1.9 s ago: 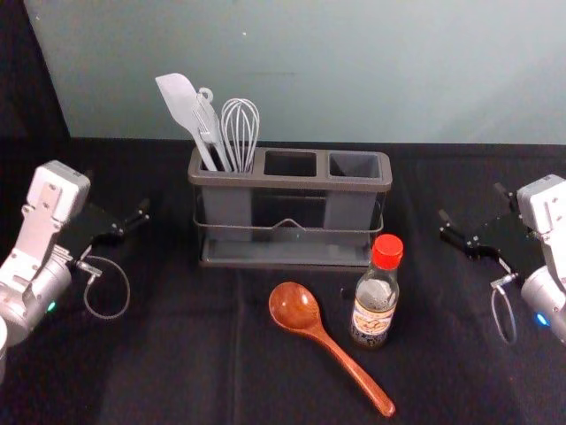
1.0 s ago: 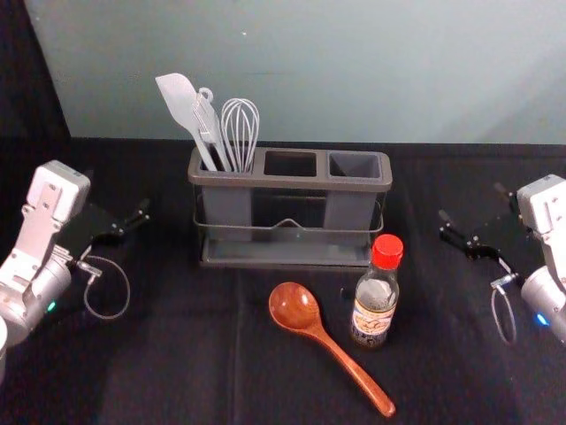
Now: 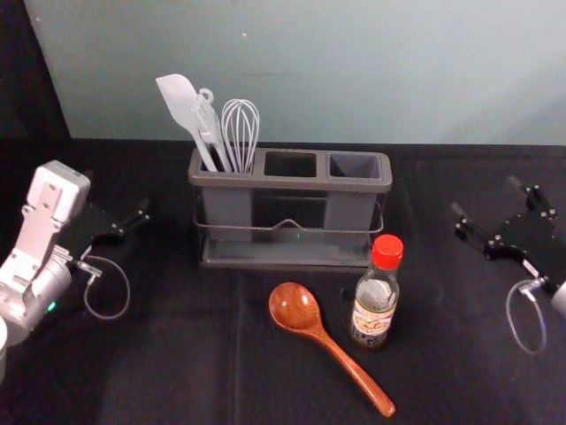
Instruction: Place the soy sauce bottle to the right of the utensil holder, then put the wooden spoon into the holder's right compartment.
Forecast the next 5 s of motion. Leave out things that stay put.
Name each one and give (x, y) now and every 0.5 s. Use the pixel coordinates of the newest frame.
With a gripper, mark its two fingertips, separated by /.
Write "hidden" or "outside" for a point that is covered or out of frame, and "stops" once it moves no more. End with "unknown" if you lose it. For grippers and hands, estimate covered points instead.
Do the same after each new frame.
soy sauce bottle with red cap: (376, 293) (376, 293) (376, 293) (376, 293) (376, 293) (376, 293) (376, 293) (376, 293) (376, 293) (379, 291) (388, 280)
robot's right gripper: (454, 211)/(508, 184) (459, 242)/(506, 206) (443, 271)/(478, 228) (409, 295)/(439, 246) (383, 290)/(413, 240) (364, 281)/(395, 233) (358, 269)/(390, 223) (354, 269)/(386, 224) (356, 264)/(382, 227) (364, 254)/(376, 236) (365, 252)/(378, 235)

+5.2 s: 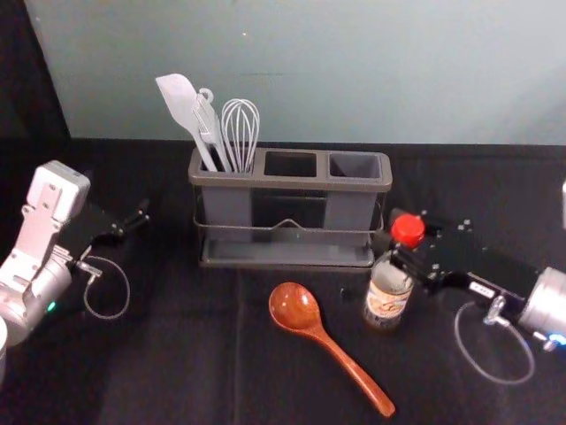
soy sauce bottle with red cap: (393, 274) (447, 244) (449, 226) (438, 211) (432, 203) (431, 207) (430, 212) (430, 214) stops
robot's right gripper: (376, 240)/(390, 222) (437, 205)/(452, 189) (442, 180)/(458, 166) (429, 164)/(445, 152) (419, 164)/(436, 151) (421, 168)/(437, 156) (420, 172)/(436, 161) (419, 176)/(435, 165) (415, 178)/(437, 162) (406, 185)/(447, 156) (406, 185)/(448, 156)

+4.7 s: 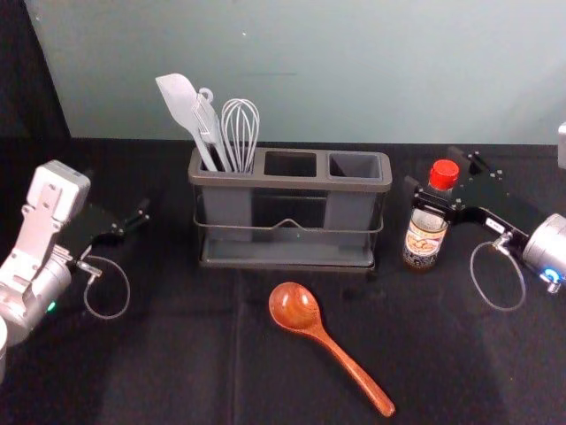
robot's right gripper: (406, 185)/(448, 156) (412, 183)/(454, 152) (444, 171)/(490, 138) (431, 194)/(473, 152) (373, 278)/(405, 226) (338, 338)/(365, 285) (312, 339)/(344, 292) (295, 342)/(329, 297) (283, 337)/(317, 295) (279, 332)/(314, 290) (271, 329)/(306, 288)

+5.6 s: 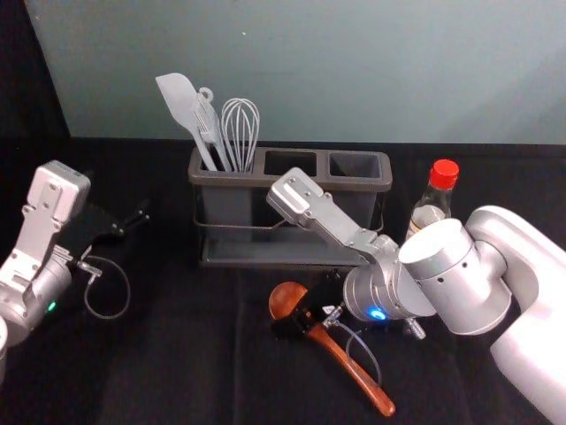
wooden spoon: (326, 342) (326, 342) (324, 338) (317, 313) (316, 248) (327, 169) (336, 111) (341, 76) (342, 72) (346, 84) (350, 102)
robot's right gripper: (270, 329)/(306, 289) (271, 328)/(305, 290) (273, 326)/(303, 292) (266, 295)/(297, 260) (263, 227)/(301, 190) (277, 135)/(324, 99) (287, 61)/(339, 27) (297, 33)/(349, 2) (302, 30)/(355, 1) (306, 45)/(358, 16) (309, 67)/(359, 38)

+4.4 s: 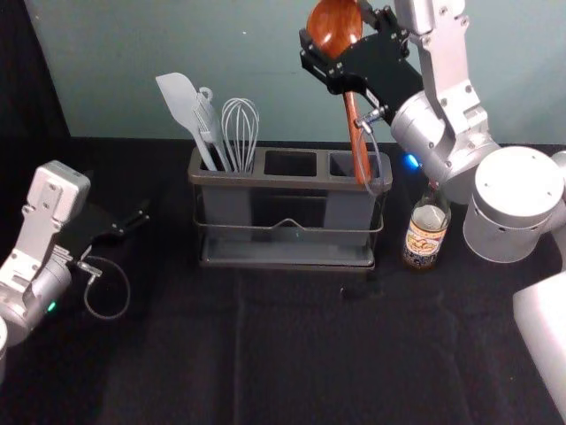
wooden spoon: (346, 80) (349, 99) (351, 113) (352, 127) (357, 128) (354, 97) (348, 72) (343, 64) (341, 76) (341, 94) (342, 123)
robot's right gripper: (305, 40)/(357, 11) (309, 62)/(360, 33) (310, 82)/(359, 53) (312, 93)/(361, 65) (318, 95)/(367, 68) (315, 58)/(367, 29) (301, 18)/outside (302, 24)/outside (299, 36)/(348, 7) (300, 57)/(348, 29) (304, 86)/(350, 59)

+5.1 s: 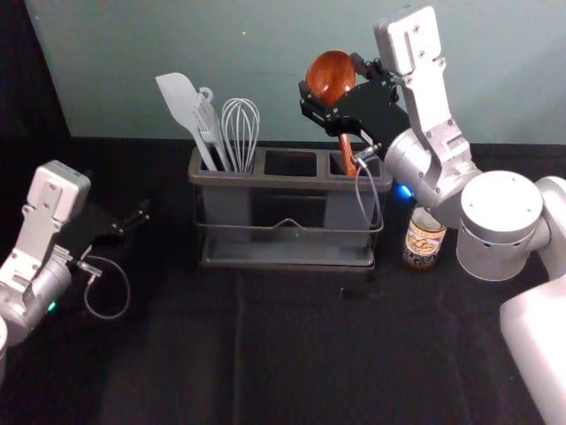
wooden spoon: (342, 129) (343, 136) (343, 145) (344, 156) (341, 163) (342, 170) stops
robot's right gripper: (304, 90)/(350, 64) (308, 97)/(354, 71) (310, 104)/(357, 78) (312, 118)/(359, 92) (312, 120)/(358, 95) (307, 123)/(363, 92) (307, 122)/(362, 89) (321, 111)/(376, 73) (340, 146)/(387, 93) (372, 246)/(403, 185) (375, 283)/(416, 231)

